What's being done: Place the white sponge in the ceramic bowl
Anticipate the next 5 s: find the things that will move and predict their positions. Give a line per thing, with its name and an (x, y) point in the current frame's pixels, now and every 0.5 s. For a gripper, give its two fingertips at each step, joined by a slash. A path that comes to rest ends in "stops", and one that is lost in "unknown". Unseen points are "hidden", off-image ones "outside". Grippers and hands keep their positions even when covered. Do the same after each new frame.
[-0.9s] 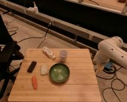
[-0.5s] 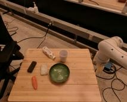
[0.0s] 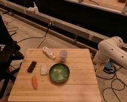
robot's right gripper: (97, 72)/(94, 60) (97, 72)/(94, 60) (98, 71)/(95, 59) (91, 65)/(92, 54) (80, 63)/(83, 52) (81, 66)/(85, 56) (70, 63)/(76, 54) (57, 63)/(65, 54) (56, 63)/(64, 55) (49, 68)/(56, 58) (42, 70)/(49, 60)

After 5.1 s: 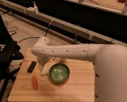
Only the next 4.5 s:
white sponge: (44, 70) (44, 70) (44, 70) (44, 70) (44, 70) (44, 70) (43, 69) (43, 65) (48, 62) (54, 63)
robot's right gripper: (41, 70)/(48, 60) (37, 71)/(45, 62) (39, 69)/(47, 62) (38, 68)/(48, 62) (38, 69)/(47, 63) (40, 70)/(49, 65) (41, 71)/(44, 69) (43, 65)/(43, 64) (46, 61)/(47, 61) (53, 65)/(59, 63)

